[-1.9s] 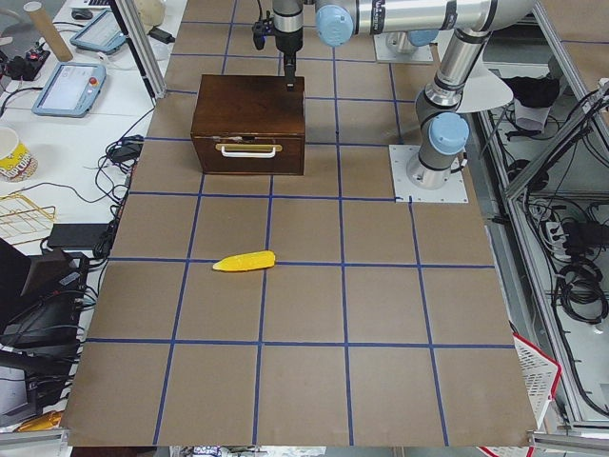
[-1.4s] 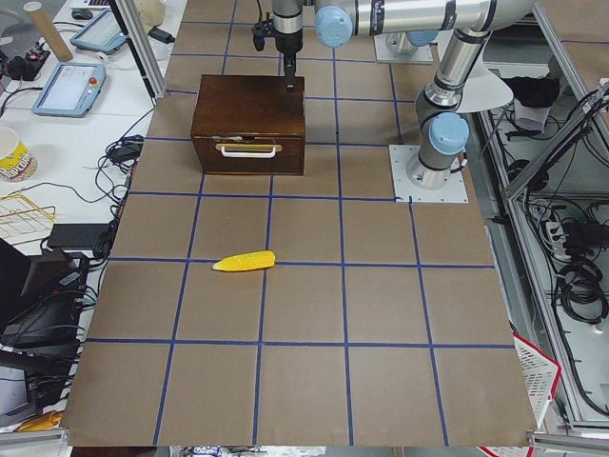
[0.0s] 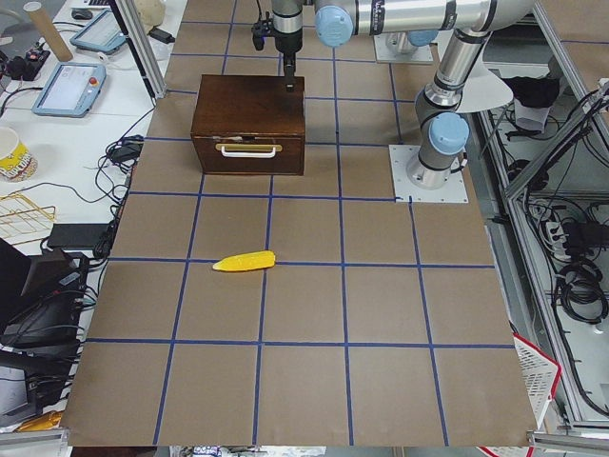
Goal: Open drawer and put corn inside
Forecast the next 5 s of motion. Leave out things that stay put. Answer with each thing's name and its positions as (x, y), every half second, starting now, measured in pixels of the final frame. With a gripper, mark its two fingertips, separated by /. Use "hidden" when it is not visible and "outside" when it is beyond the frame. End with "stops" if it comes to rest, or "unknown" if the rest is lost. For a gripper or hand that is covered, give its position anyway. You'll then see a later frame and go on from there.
robot's left gripper: (290, 92)/(291, 73) (291, 93)/(291, 74) (289, 93)/(290, 73) (287, 93)/(287, 74) (277, 106)/(273, 85) (268, 138)/(266, 114) (261, 166)/(262, 139) (247, 178)/(251, 151) stops

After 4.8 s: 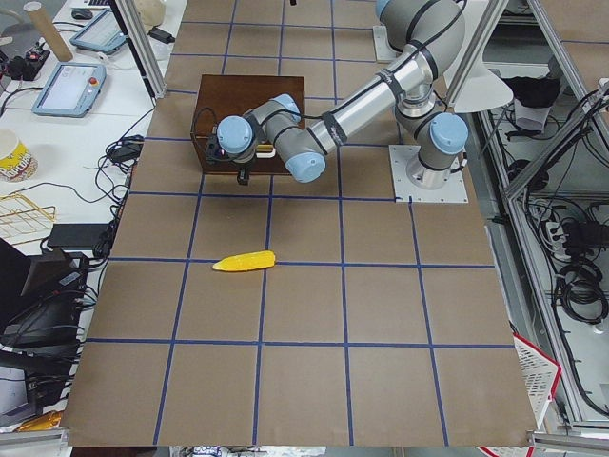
wooden drawer with white handle: (248, 149) (248, 149) (248, 149) (248, 149) (248, 149) (248, 150) (248, 152) (248, 153) (248, 158) stops
robot's left gripper: (247, 177)/(250, 151) (247, 178)/(250, 152) (248, 181)/(250, 154) (247, 182)/(249, 156) (245, 184)/(248, 158) (245, 187)/(247, 161) (245, 191)/(247, 164) (243, 193)/(246, 166) (241, 200)/(244, 173) (240, 203)/(244, 176) (238, 207)/(243, 180)

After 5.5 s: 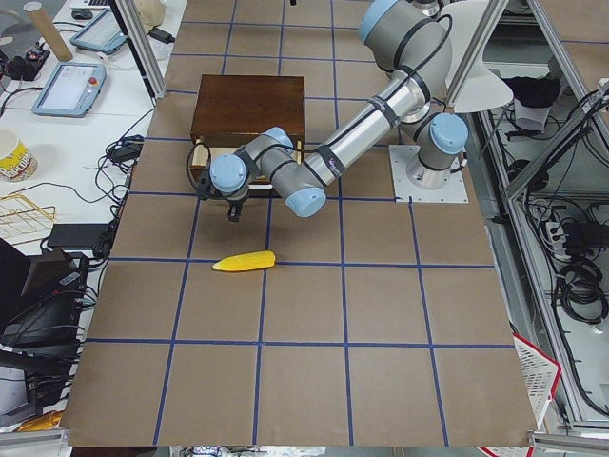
robot's left gripper: (238, 213)/(243, 186) (236, 215)/(242, 188) (236, 219)/(242, 191) (234, 221)/(241, 194) (233, 225)/(240, 198) (232, 227)/(240, 200) (236, 236)/(241, 207) (240, 251)/(240, 223) (247, 259)/(245, 232) (250, 269)/(248, 243) (249, 273)/(247, 247)

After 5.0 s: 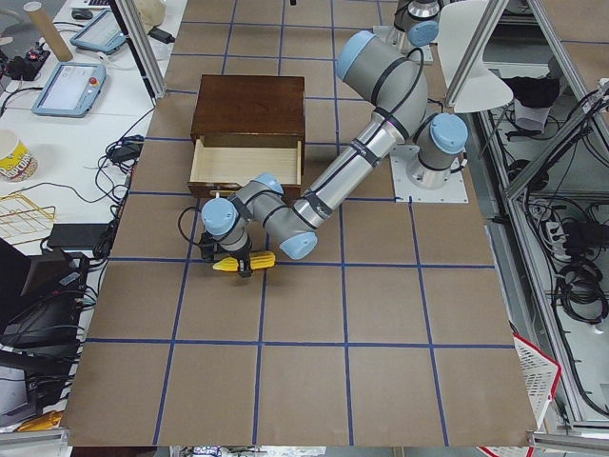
yellow corn cob: (245, 261) (241, 250) (236, 239) (231, 220) (226, 181) (226, 157) (237, 162) (238, 166) (238, 171) (238, 173) (237, 176)
robot's left gripper: (249, 273)/(247, 248) (249, 266)/(248, 255) (243, 258)/(242, 246) (234, 226)/(235, 218) (224, 177)/(226, 169) (229, 161)/(230, 154) (243, 169)/(243, 161) (242, 172)/(243, 163) (239, 176)/(241, 157) (240, 169)/(242, 145) (238, 146)/(243, 123)

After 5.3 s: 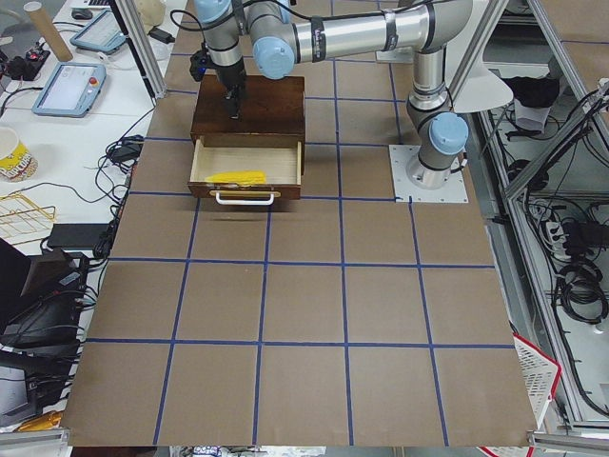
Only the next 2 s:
robot's left gripper: (238, 123)/(244, 101) (249, 98)/(253, 77) (264, 89)/(268, 70) (277, 87)/(281, 68) (284, 87)/(287, 67)

